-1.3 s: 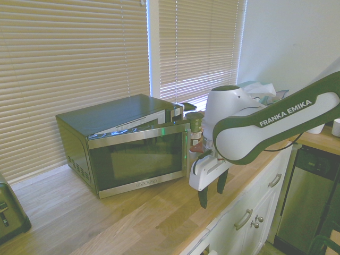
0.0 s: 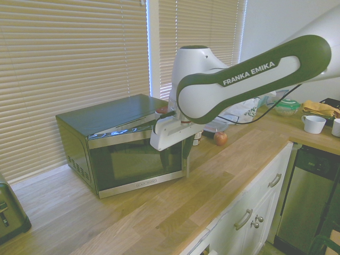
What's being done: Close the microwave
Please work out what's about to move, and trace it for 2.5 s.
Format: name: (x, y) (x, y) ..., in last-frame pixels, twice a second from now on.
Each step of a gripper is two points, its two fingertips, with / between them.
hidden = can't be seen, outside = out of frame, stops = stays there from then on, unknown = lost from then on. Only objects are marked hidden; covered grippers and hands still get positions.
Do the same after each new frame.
microwave door: (140, 158) (140, 157) (136, 155) (132, 154) (130, 153) (128, 152)
robot gripper: (166, 169)/(185, 158) (155, 153)/(176, 145) (145, 143)/(166, 137) (145, 145)/(166, 139) (151, 154)/(171, 146) (156, 160)/(175, 152)

